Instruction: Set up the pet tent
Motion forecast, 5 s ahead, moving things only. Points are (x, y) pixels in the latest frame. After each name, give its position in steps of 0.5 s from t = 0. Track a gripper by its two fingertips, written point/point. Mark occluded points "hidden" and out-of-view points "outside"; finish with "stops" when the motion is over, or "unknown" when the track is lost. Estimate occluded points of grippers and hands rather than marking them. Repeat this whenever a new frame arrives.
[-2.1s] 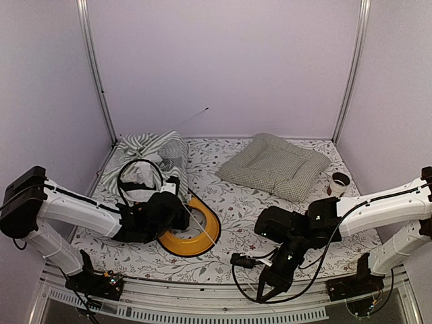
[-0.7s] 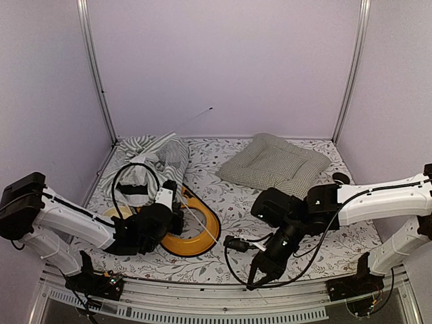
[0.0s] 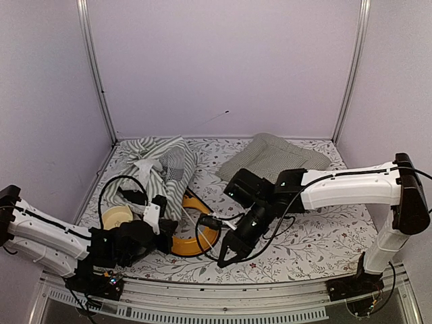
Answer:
green striped pet tent: (153, 176) (155, 180) (156, 181) (157, 181) (167, 180) (184, 180) (200, 179) (204, 179) (204, 178) (204, 177) (207, 183)
checkered cushion: (275, 167) (275, 167) (275, 167) (275, 167) (276, 168) (278, 169) (281, 171) (281, 171) (281, 171) (282, 172) (286, 176)
thin white tent pole: (186, 213) (186, 217) (202, 228) (202, 223) (205, 209) (214, 191) (224, 173) (226, 169) (226, 169) (223, 166) (215, 176)
robot's left gripper: (177, 223)/(177, 223) (179, 233)/(179, 233) (186, 233)/(186, 233) (196, 234)/(196, 234) (212, 188)/(212, 188) (257, 191)/(257, 191) (224, 177)/(244, 177) (156, 152)/(172, 146) (169, 162)/(181, 159) (180, 163)/(180, 163) (182, 181)/(182, 181)
robot's right gripper: (220, 265)/(220, 265) (226, 273)/(226, 272) (267, 308)/(267, 308) (284, 316)/(284, 316) (282, 241)/(284, 240) (291, 157)/(318, 162) (246, 143)/(268, 142) (213, 155)/(231, 149) (215, 166)/(229, 159) (225, 168)/(225, 167) (233, 176)/(233, 176)

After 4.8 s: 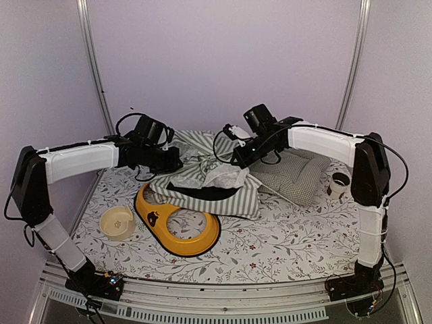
green striped pet tent: (205, 176) (210, 194) (204, 187) (200, 184) (201, 184) (203, 182) (205, 180) (205, 180) (207, 181) (210, 183) (212, 184)
checkered cushion: (284, 173) (289, 180) (289, 183) stops
thin white tent pole: (217, 161) (211, 200) (210, 185) (209, 178) (210, 178) (217, 171) (224, 166) (226, 167) (230, 171) (234, 175) (232, 177)
robot's left gripper: (182, 166)/(182, 166) (183, 209)/(185, 209) (148, 181)/(158, 175) (131, 154)/(144, 144) (127, 159)/(142, 148) (132, 161)/(147, 152) (140, 178)/(155, 172) (126, 206)/(135, 188) (121, 196)/(123, 182) (135, 167)/(135, 166) (158, 192)/(158, 192)
robot's right gripper: (231, 164)/(231, 164) (247, 211)/(248, 210) (227, 188)/(241, 178) (210, 180)/(227, 167) (215, 177)/(219, 174) (223, 166)/(223, 165) (225, 164)/(226, 164) (225, 163)/(225, 162) (225, 163)/(225, 163) (227, 165)/(227, 165) (224, 173)/(225, 172)

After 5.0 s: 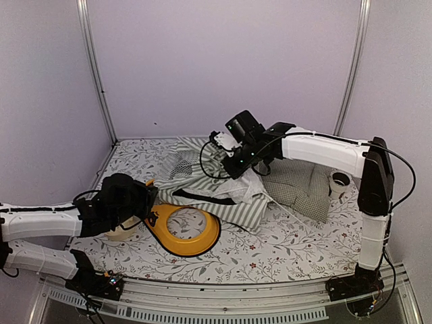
green striped pet tent: (212, 184) (217, 196) stops
thin white tent pole: (233, 176) (221, 196) (221, 194) (224, 196) (226, 198) stops
robot's left gripper: (157, 190)/(157, 190) (161, 217)/(169, 199) (130, 165)/(142, 146) (154, 155)/(163, 143) (165, 156)/(165, 156) (165, 151)/(165, 151) (178, 157)/(178, 157) (178, 156)/(178, 156) (174, 152)/(174, 152) (170, 152)/(170, 152) (157, 153)/(160, 142)
robot's right gripper: (226, 169)/(226, 169) (241, 205)/(242, 205) (242, 203)/(243, 202) (244, 206)/(244, 205) (230, 193)/(242, 184) (186, 171)/(199, 161) (187, 171)/(197, 162) (185, 171)/(194, 162) (186, 166)/(187, 165) (188, 169)/(188, 168) (190, 169)/(190, 168)

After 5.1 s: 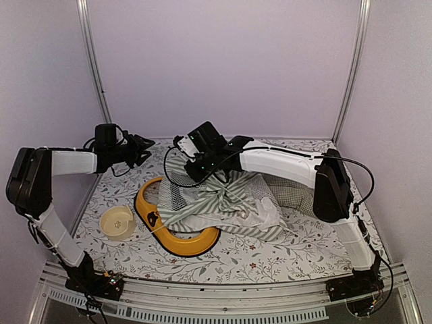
robot's left gripper: (151, 153)/(154, 143) (164, 165)/(168, 153) (163, 151)/(165, 141) (177, 151)/(177, 150) (167, 145)/(167, 145) (168, 146)/(168, 146) (169, 147)/(169, 147) (159, 157)/(162, 148) (168, 171)/(172, 160) (177, 158)/(177, 158) (171, 157)/(171, 157)
robot's right gripper: (190, 169)/(190, 168) (190, 169)/(190, 169) (189, 170)/(190, 169) (189, 171)/(189, 170) (189, 174)/(193, 171) (180, 164)/(191, 155) (183, 165)/(187, 161) (187, 165)/(187, 165) (186, 167)/(187, 166) (188, 170)/(189, 170) (190, 169)/(191, 169)

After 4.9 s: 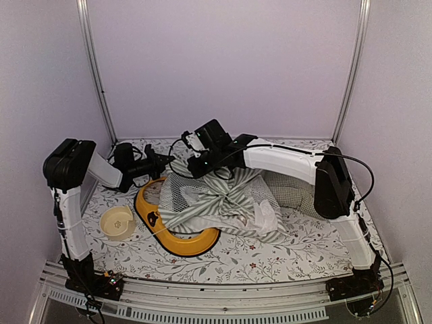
green striped pet tent: (220, 198) (217, 195) (213, 191) (209, 188) (206, 185) (202, 182) (197, 178) stops
thin white tent pole: (228, 199) (227, 197) (224, 194) (222, 190) (220, 188) (217, 184) (214, 178) (215, 178) stops
robot's left gripper: (172, 158)/(172, 158) (167, 149)/(167, 149) (164, 146)/(164, 146) (162, 145)/(162, 145) (155, 136)/(155, 136) (153, 136)/(153, 136) (149, 127)/(149, 127) (152, 124)/(152, 124) (154, 126)/(154, 126) stops
robot's right gripper: (190, 169)/(191, 169) (189, 167)/(190, 167) (187, 166)/(188, 166) (186, 165)/(186, 165) (182, 159)/(182, 159) (180, 159)/(181, 158) (178, 163)/(188, 158) (170, 146)/(181, 139) (167, 139)/(174, 135) (168, 142)/(172, 139) (170, 142)/(170, 142)

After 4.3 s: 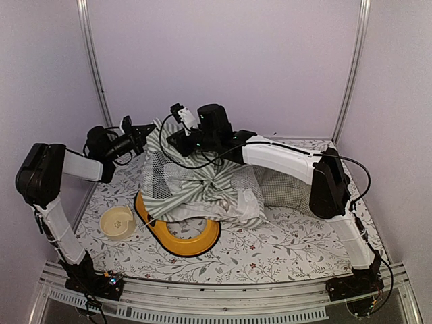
robot's right gripper: (168, 141)/(173, 137) (169, 143)/(171, 142) (169, 143)/(171, 142) (169, 144)/(170, 144) (171, 148)/(172, 148) (172, 144)/(172, 144) stops

